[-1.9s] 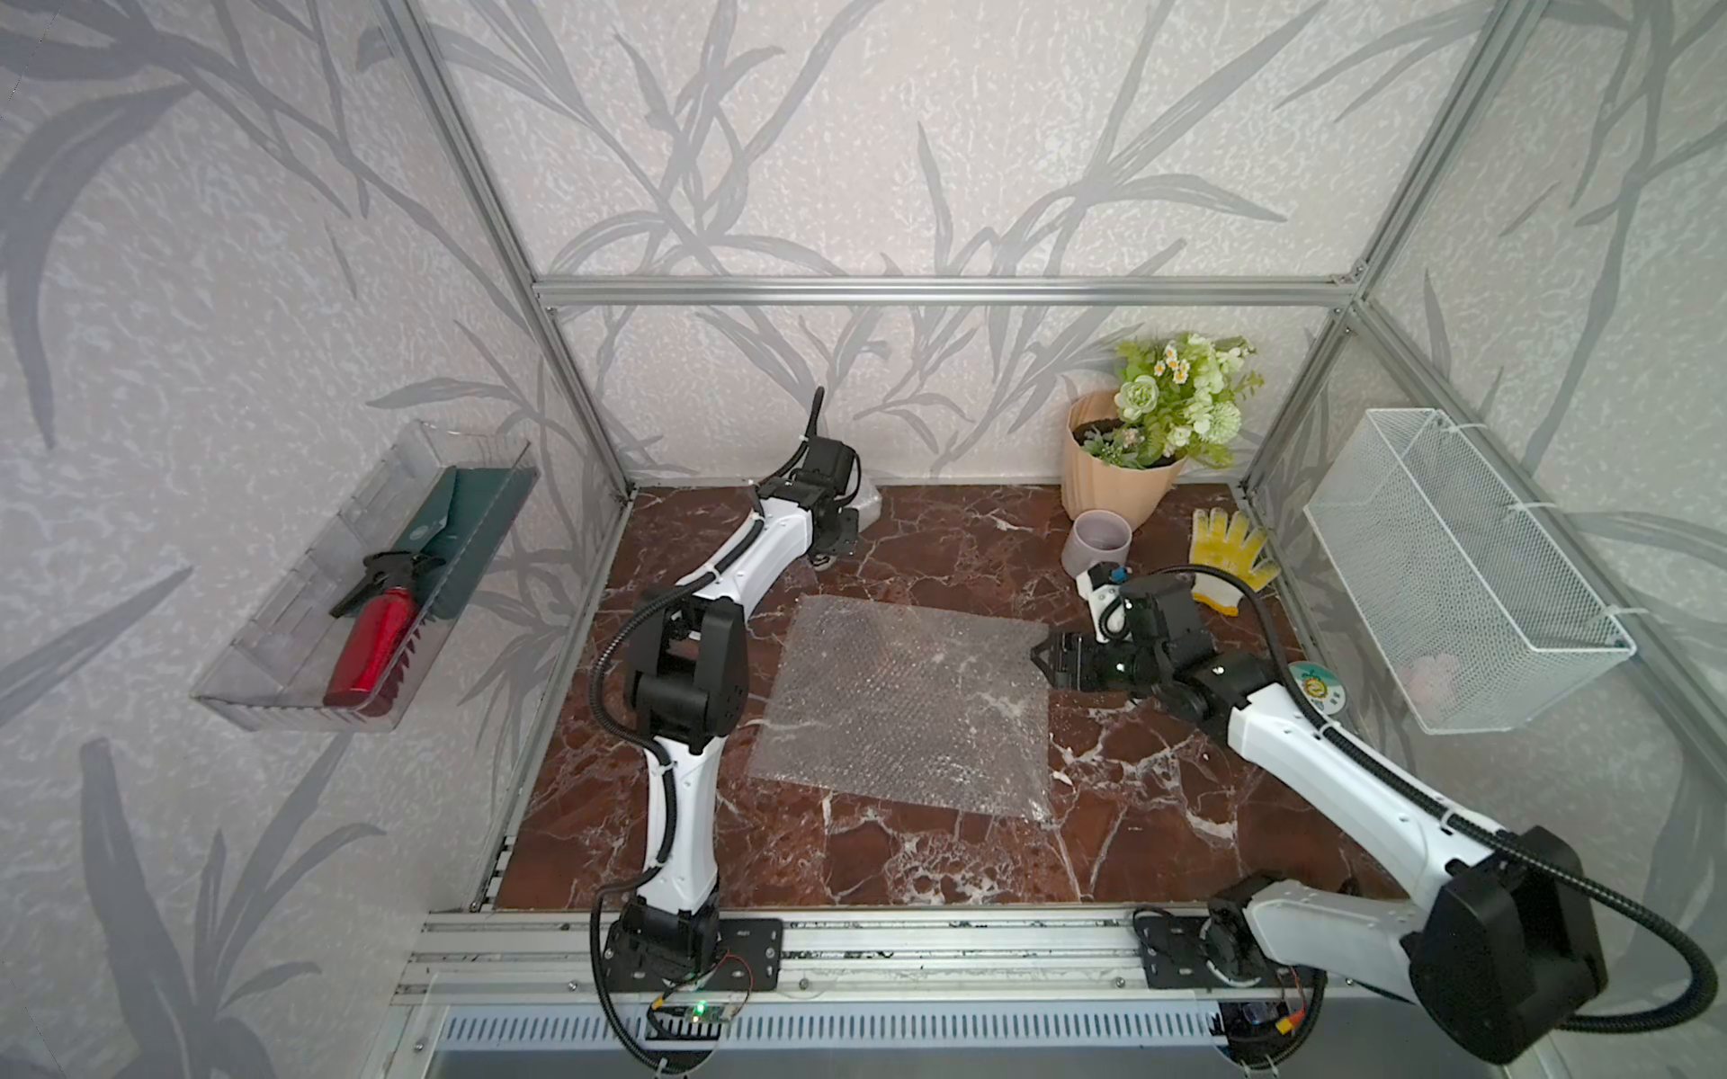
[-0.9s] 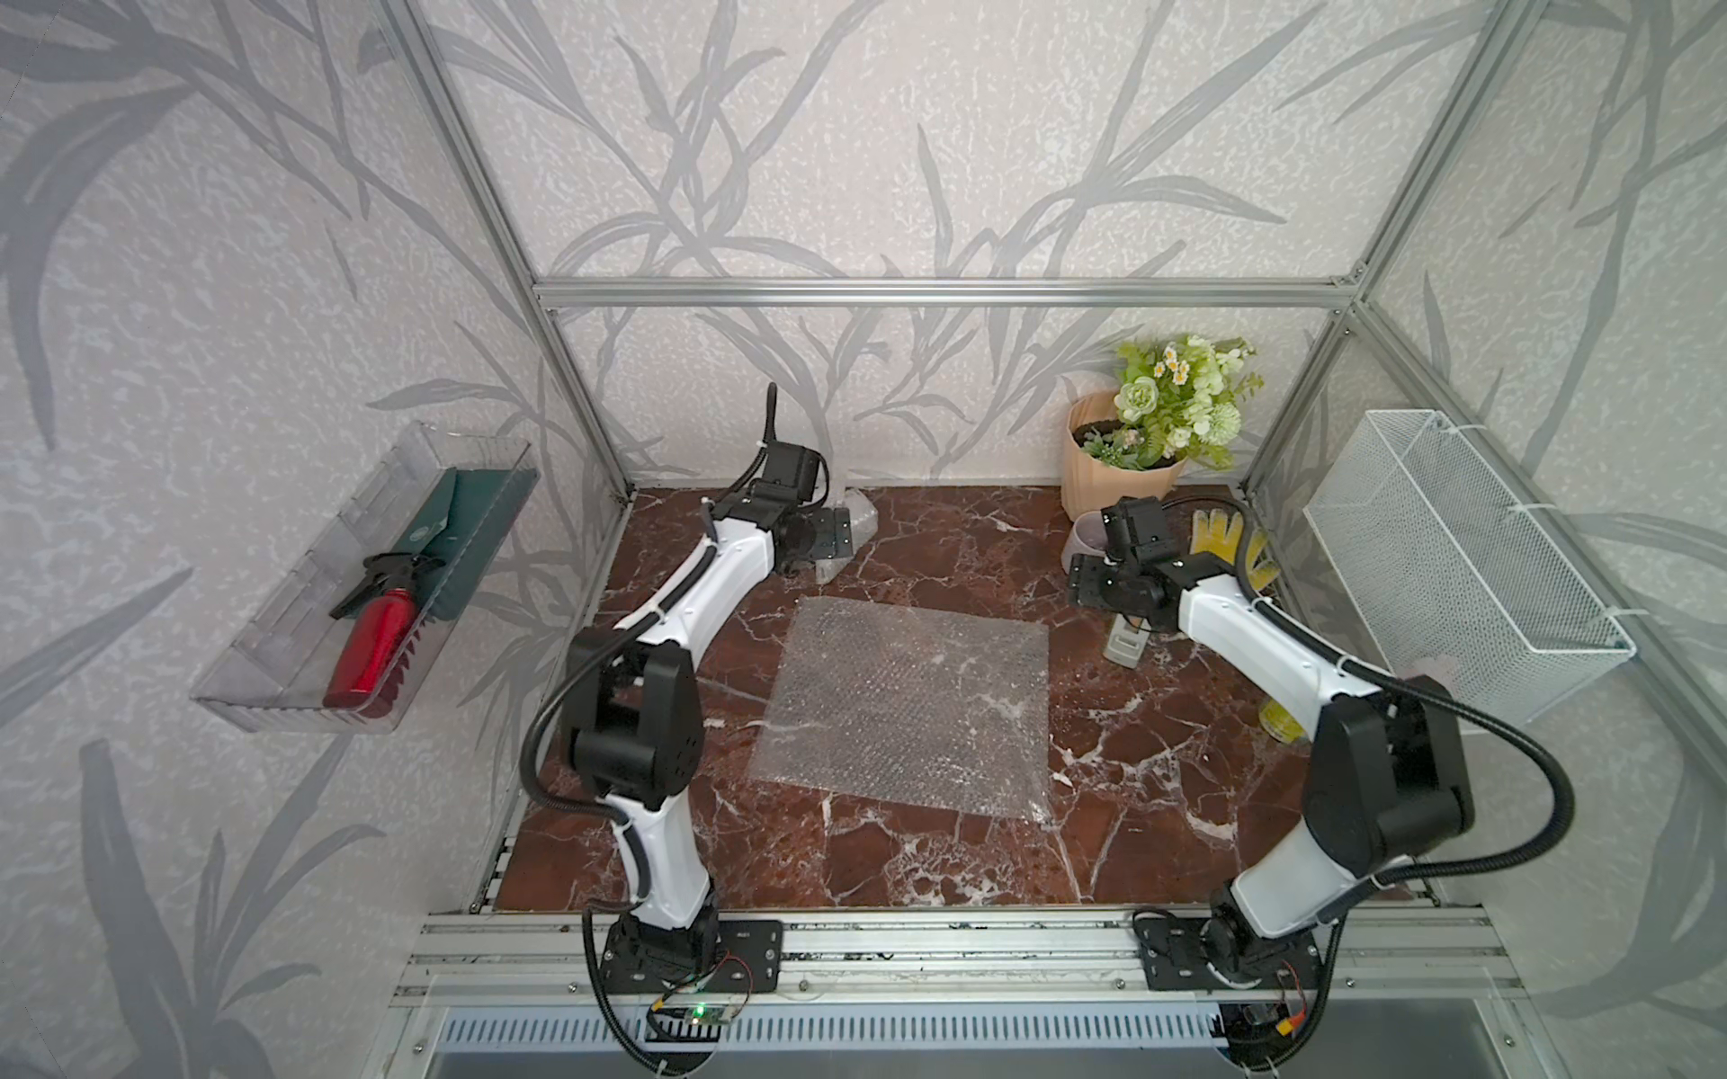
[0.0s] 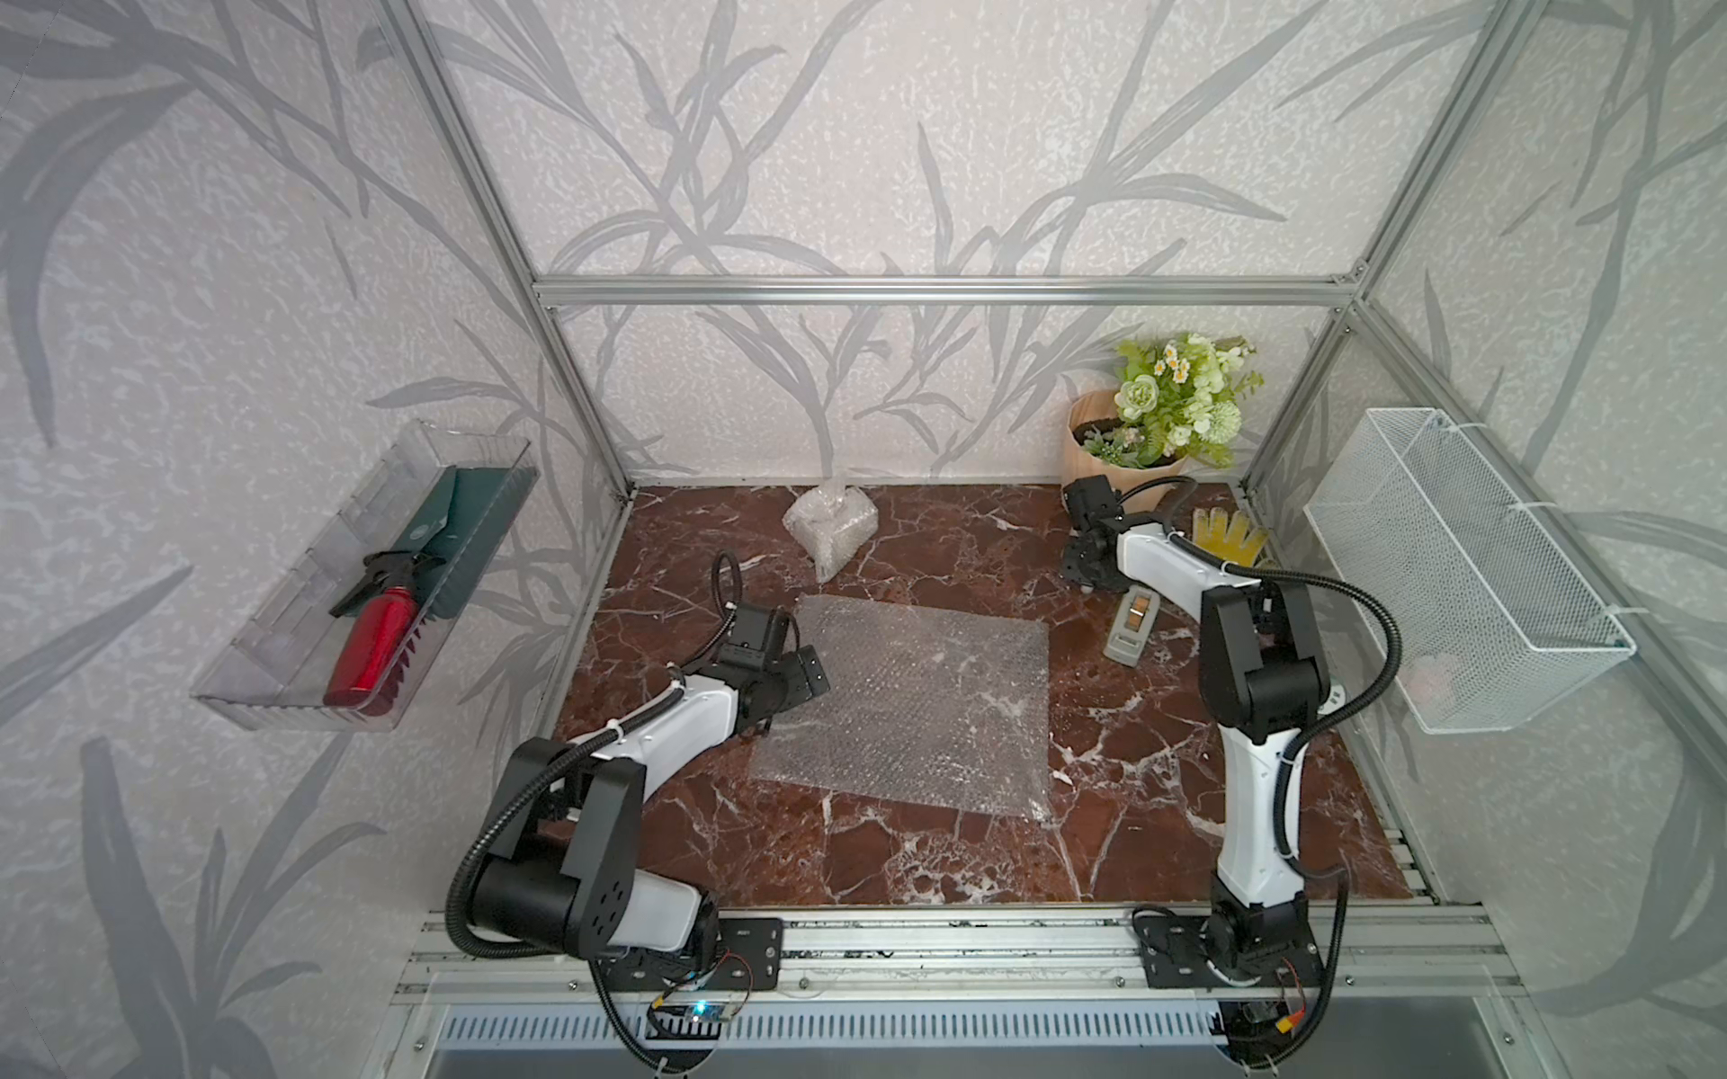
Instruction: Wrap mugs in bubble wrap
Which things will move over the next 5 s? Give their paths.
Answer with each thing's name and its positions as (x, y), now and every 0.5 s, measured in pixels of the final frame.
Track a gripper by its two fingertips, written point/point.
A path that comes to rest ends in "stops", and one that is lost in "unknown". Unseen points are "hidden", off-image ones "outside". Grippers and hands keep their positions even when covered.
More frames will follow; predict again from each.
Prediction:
lilac mug: hidden (1063, 572) (1018, 592) hidden hidden (947, 685) stops
bubble wrap sheet: (907, 707) (924, 705) (950, 706) stops
robot's left gripper: (757, 703)/(815, 675) (767, 717)/(824, 690) (818, 747)/(877, 725) (805, 767)/(866, 743) (807, 768)/(867, 745) (800, 776)/(860, 750) (791, 776)/(852, 747) (857, 668)/(919, 653) (877, 642)/(938, 628) (876, 645)/(937, 631) (871, 656)/(933, 643)
robot's right gripper: (1081, 570)/(1103, 574) (1081, 581)/(1091, 583) (1029, 593)/(1041, 593) (970, 655)/(983, 653) (959, 664)/(972, 663) (950, 692)/(965, 691) (942, 695)/(978, 691) (1048, 610)/(1070, 609) (1049, 609)/(1071, 607) (1042, 618)/(1061, 614) (1045, 618)/(1047, 618)

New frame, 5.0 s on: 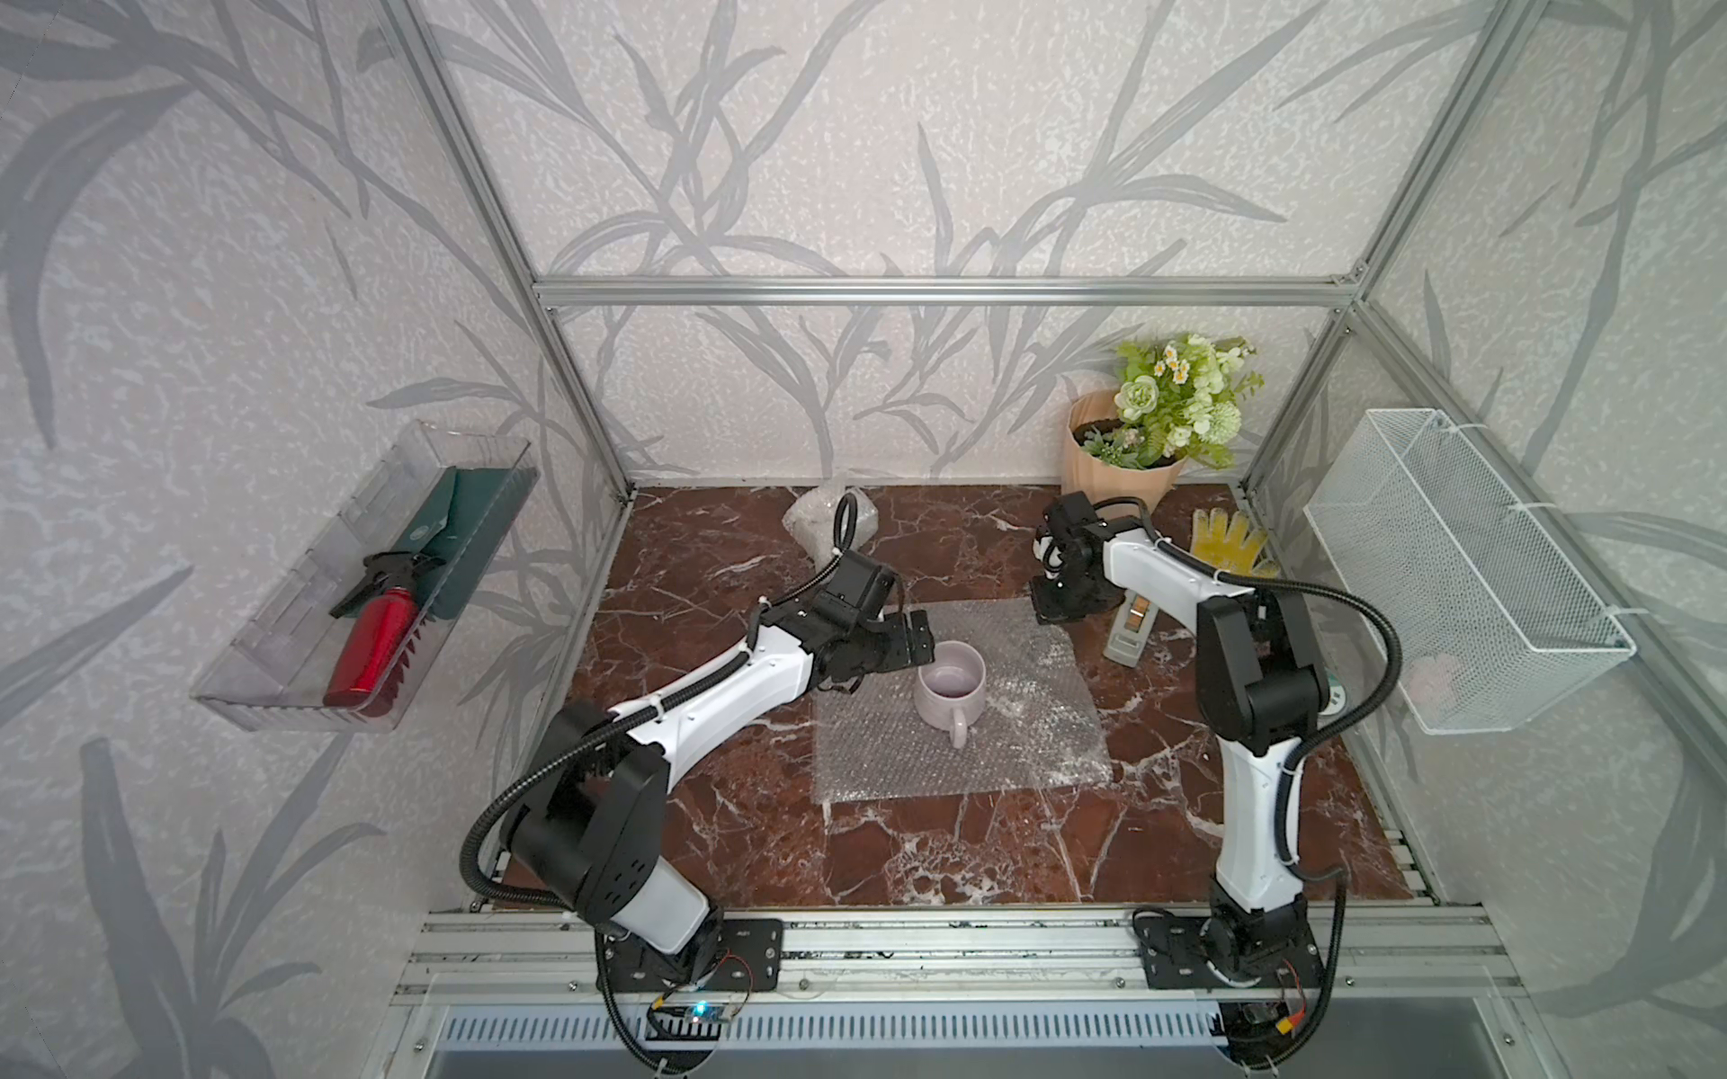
bubble wrap sheet: (955, 701) (948, 709) (940, 712) (936, 712) (936, 712) (936, 712) (936, 712) (931, 712) (913, 711) (896, 709) (888, 718)
robot's left gripper: (871, 656)/(933, 643) (873, 663)/(934, 648) (866, 660)/(925, 639) (887, 673)/(943, 652) (886, 690)/(941, 669) (879, 698)/(936, 679) (879, 698)/(936, 678) (879, 699)/(936, 680) (879, 700)/(937, 680) (880, 699)/(938, 680) (877, 694)/(922, 680)
robot's right gripper: (1045, 618)/(1047, 618) (1004, 625)/(1005, 625) (958, 674)/(959, 674) (950, 688)/(951, 688) (944, 691)/(956, 686) (1030, 714)/(1072, 706) (1075, 764)/(1118, 768) (1072, 760)/(1077, 761) (1009, 694)/(1012, 694) (947, 653)/(948, 654) (940, 667)/(941, 667)

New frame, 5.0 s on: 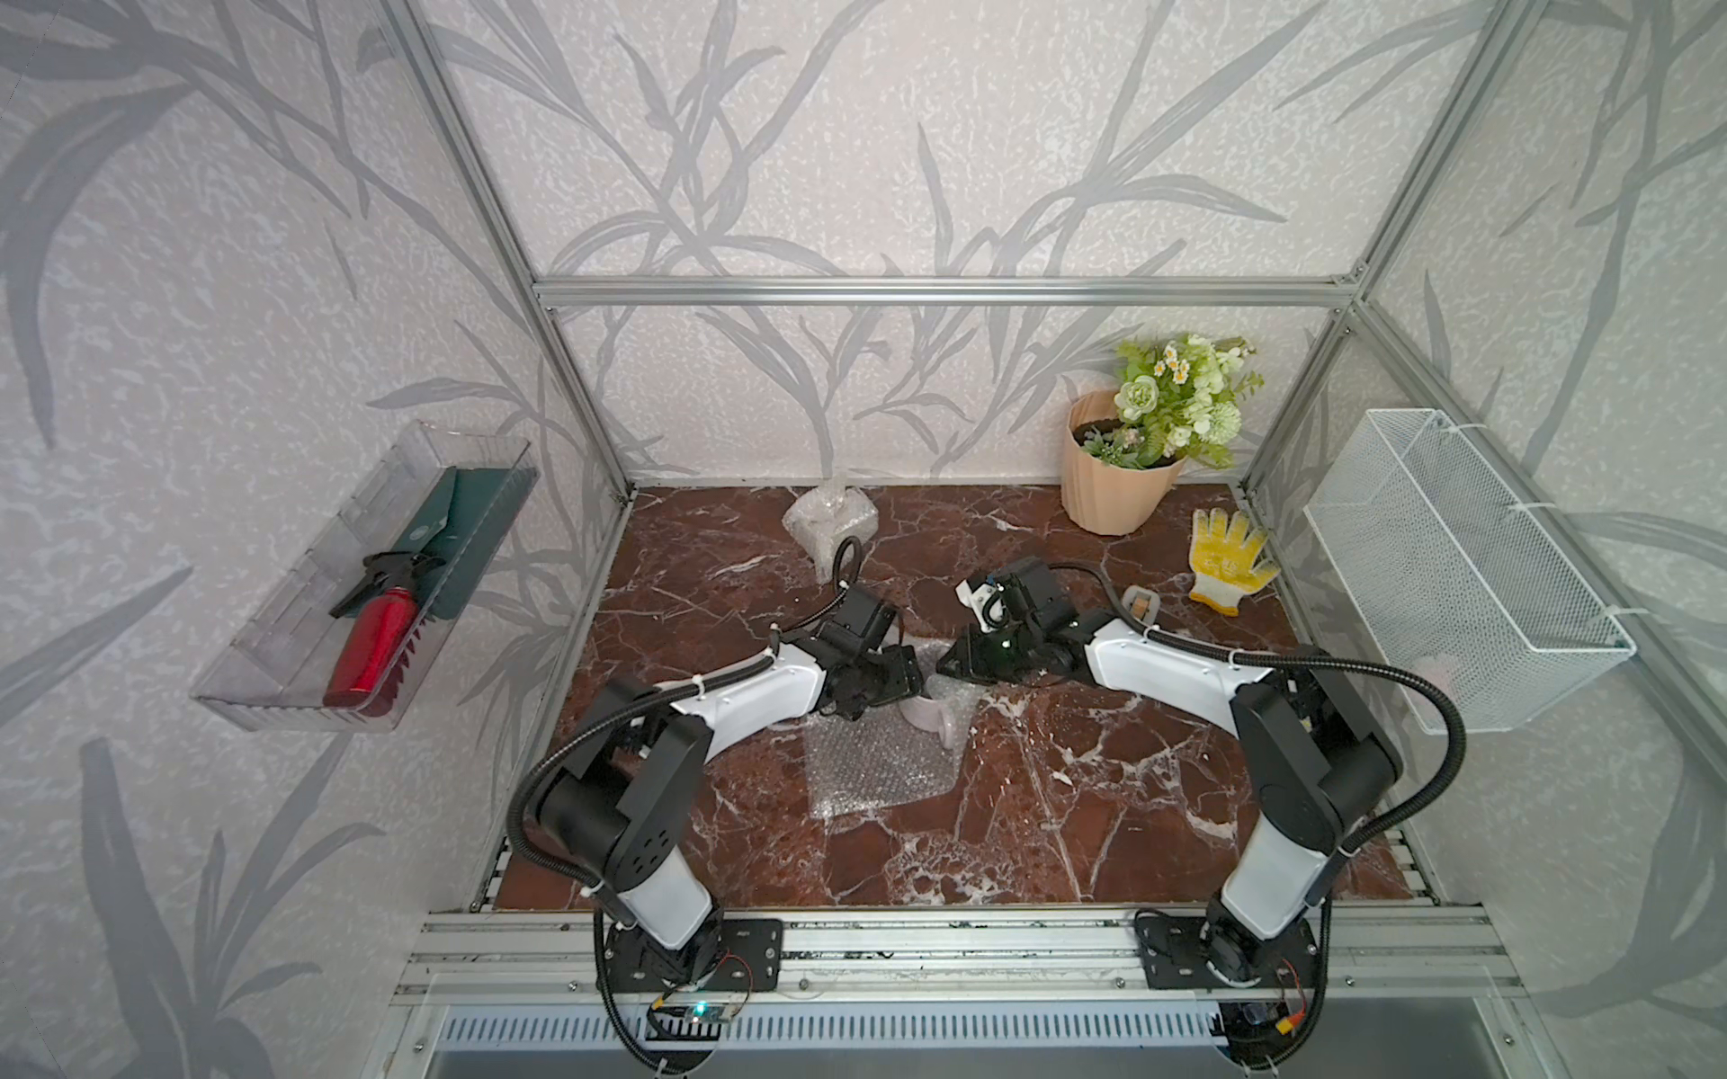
bubble wrap sheet: (888, 718) (888, 718) (888, 718) (888, 718) (886, 721) (885, 721) (885, 715) (885, 709) (885, 709) (888, 706) (905, 686)
robot's left gripper: (877, 694)/(922, 680) (886, 692)/(932, 680) (899, 688)/(943, 679) (892, 696)/(936, 685) (886, 698)/(931, 686) (884, 700)/(930, 689) (839, 700)/(890, 685) (772, 810)/(826, 787) (789, 813)/(833, 792) (830, 785)/(831, 784) (887, 689)/(887, 689)
robot's right gripper: (940, 667)/(941, 667) (938, 668)/(941, 669) (935, 669)/(939, 669) (930, 667)/(939, 669) (949, 635)/(978, 636) (950, 679)/(988, 674) stops

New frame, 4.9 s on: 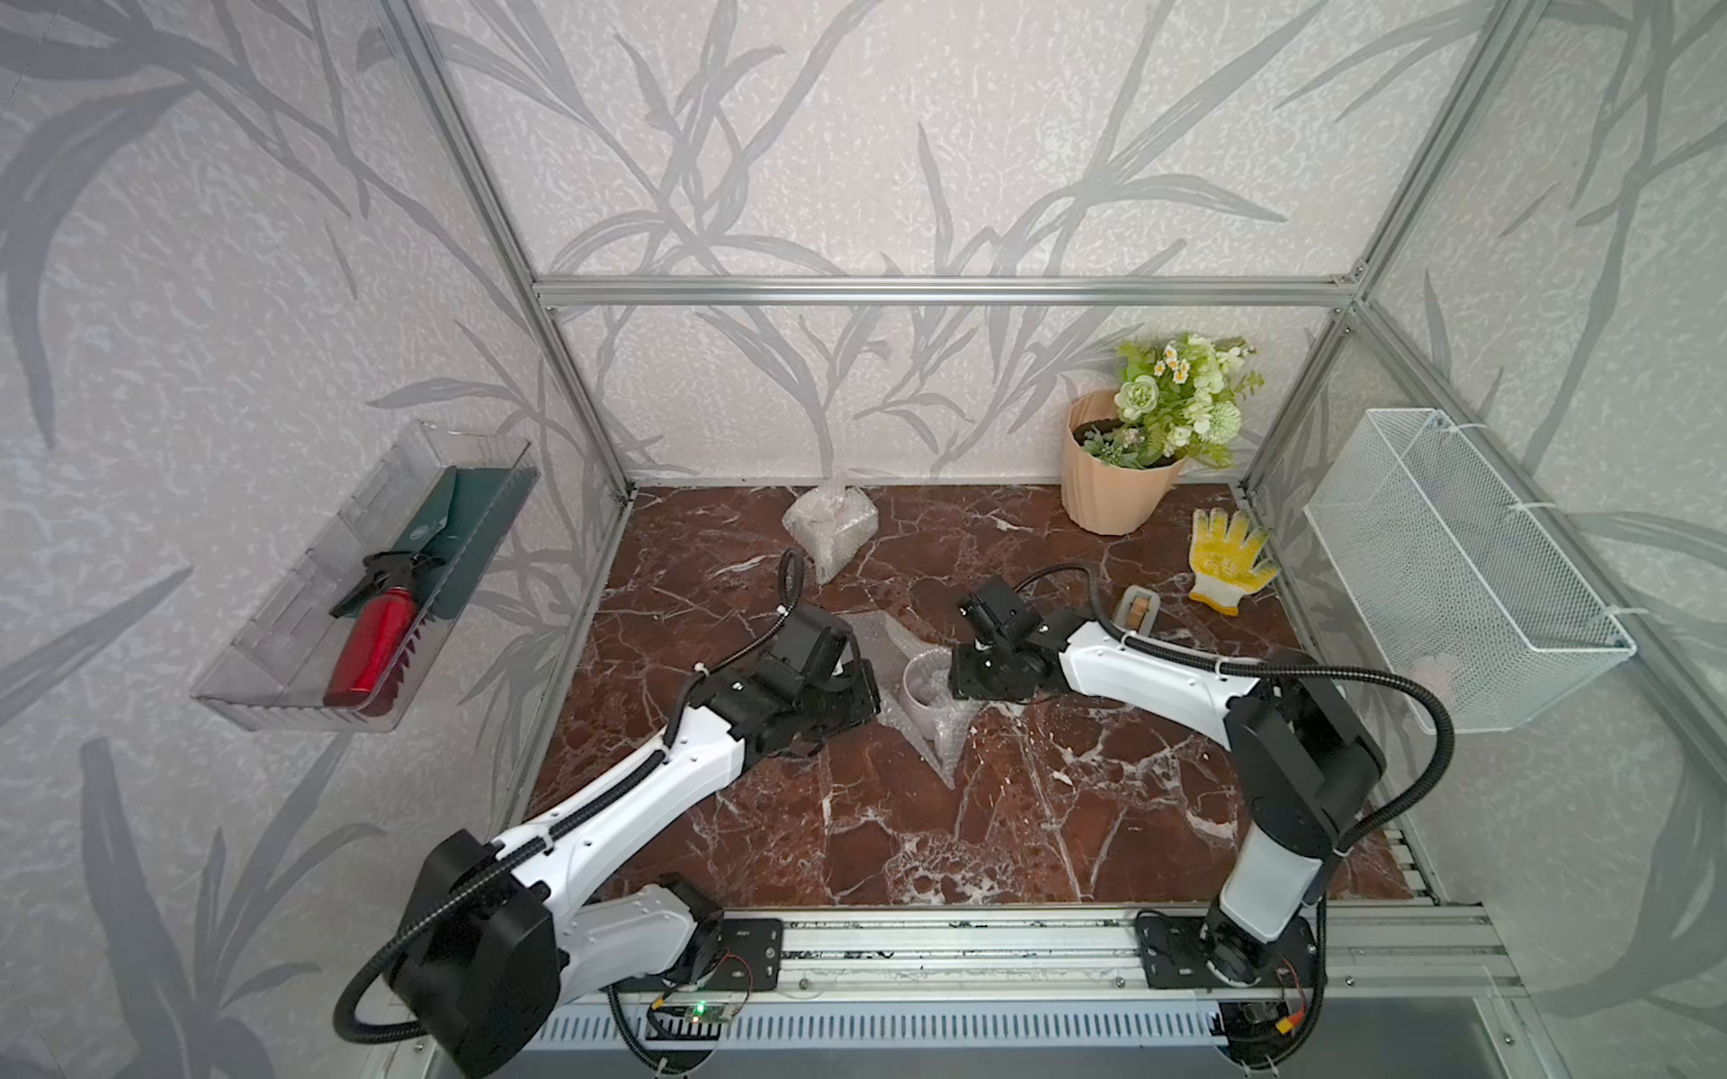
robot's left gripper: (877, 699)/(877, 698) (933, 666)/(934, 666) (941, 681)/(942, 680) (939, 676)/(958, 664) (940, 674)/(962, 660) (942, 674)/(964, 660) (943, 674)/(965, 660) (944, 673)/(966, 658) (944, 673)/(967, 658) (864, 636)/(896, 612) (810, 654)/(833, 624)

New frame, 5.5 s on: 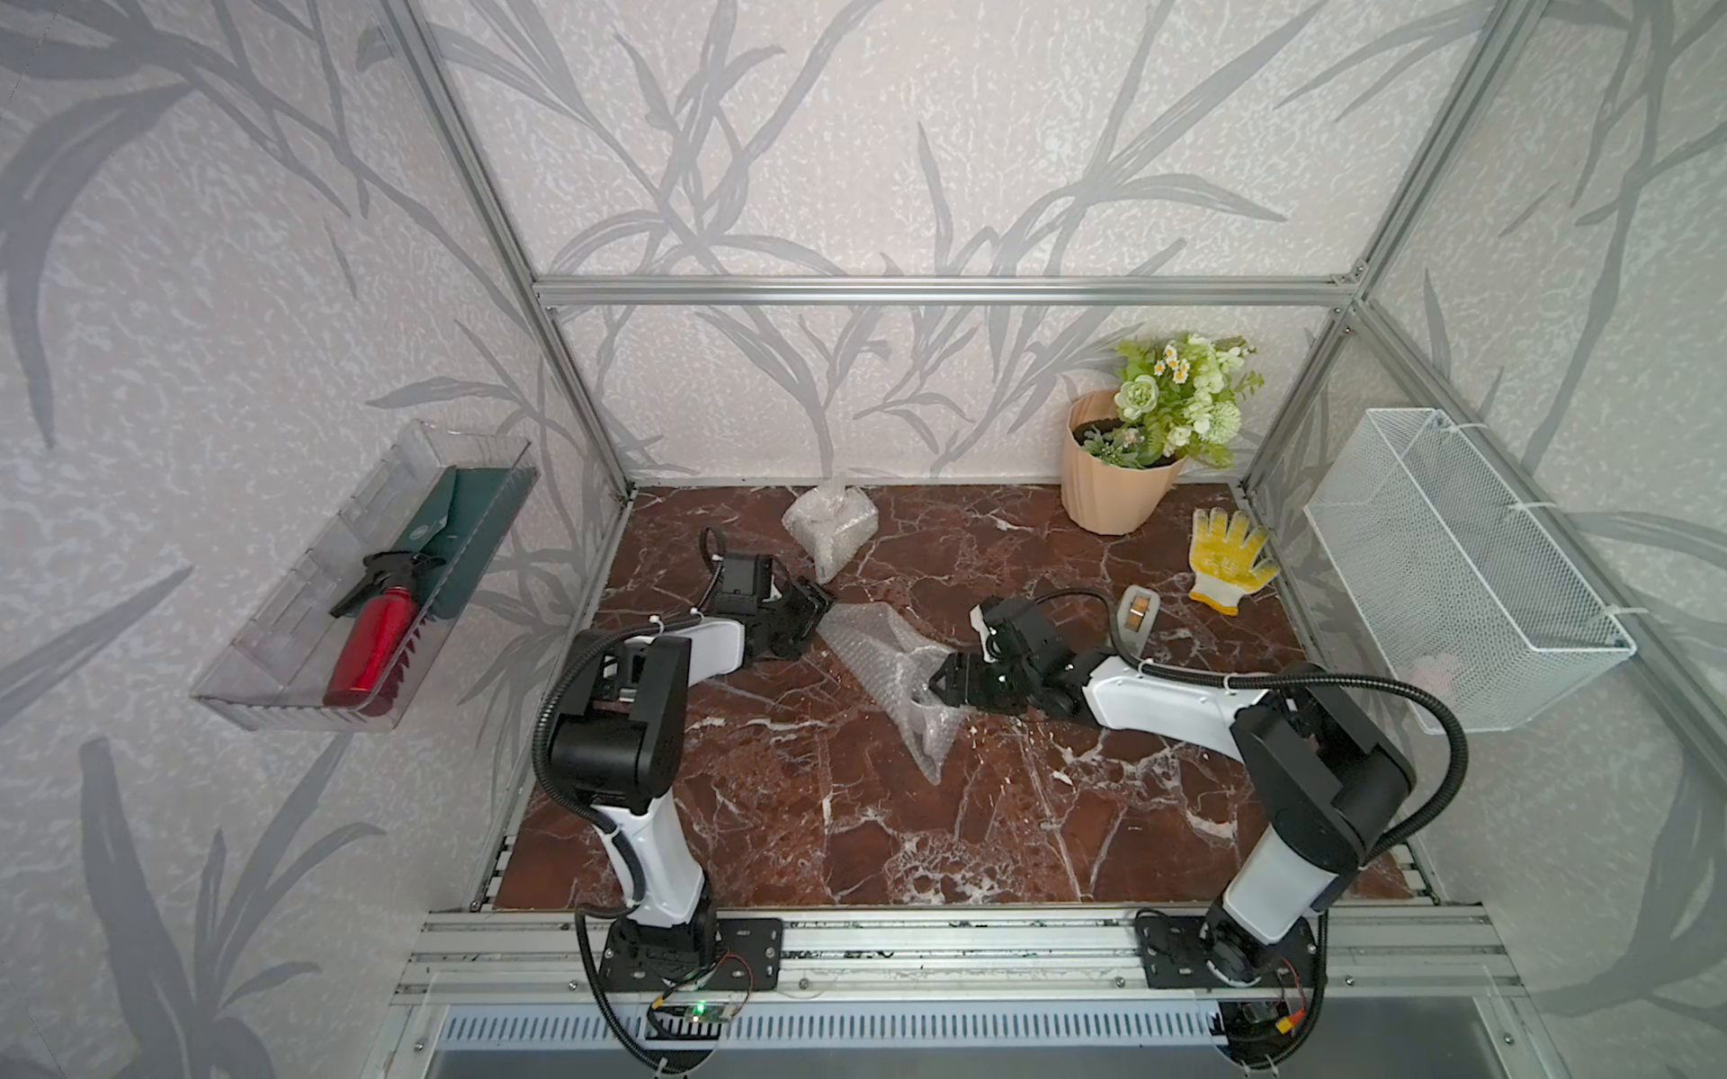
robot's left gripper: (817, 630)/(836, 596) (817, 640)/(838, 605) (823, 740)/(851, 705) (841, 727)/(843, 725) (904, 666)/(905, 666) (927, 673)/(934, 668) (927, 668)/(952, 649) (929, 666)/(957, 642) (932, 664)/(959, 639) (928, 659)/(955, 636) (823, 632)/(857, 604)
robot's right gripper: (931, 687)/(969, 694) (931, 688)/(969, 694) (931, 687)/(969, 693) (931, 687)/(969, 694) (931, 687)/(969, 693) (931, 686)/(969, 692) (946, 667)/(991, 667) (940, 676)/(986, 679) (936, 670)/(978, 684) stops

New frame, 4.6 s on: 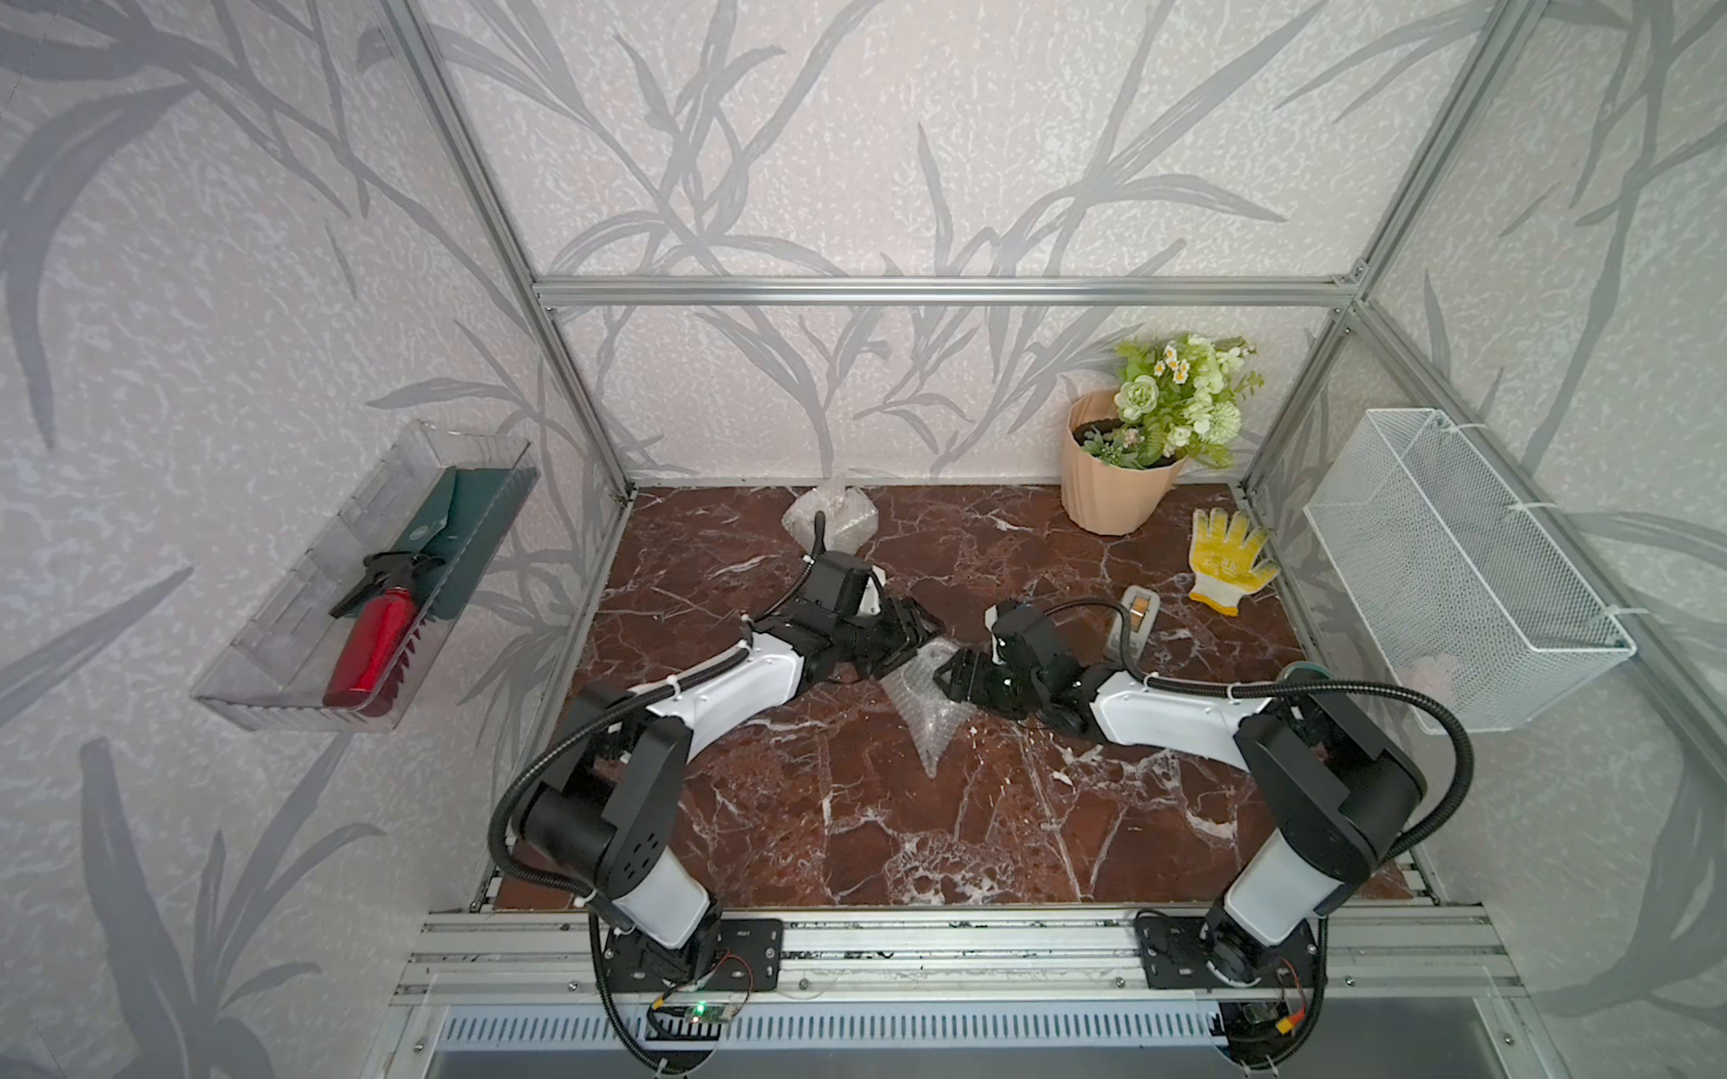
robot's left gripper: (914, 648)/(942, 625) (824, 634)/(859, 605) (828, 630)/(862, 600) (832, 614)/(870, 577) (843, 613)/(863, 594) (852, 599)/(853, 598) (898, 625)/(899, 625) (925, 669)/(925, 669) (927, 695)/(927, 695) stops
robot's right gripper: (938, 676)/(974, 688) (932, 679)/(969, 687) (932, 680)/(969, 687) (932, 680)/(969, 687) (931, 680)/(968, 687) (932, 681)/(969, 688) (931, 680)/(968, 687) (930, 682)/(967, 688) (932, 685)/(969, 690) (936, 640)/(984, 649) (930, 662)/(980, 671)

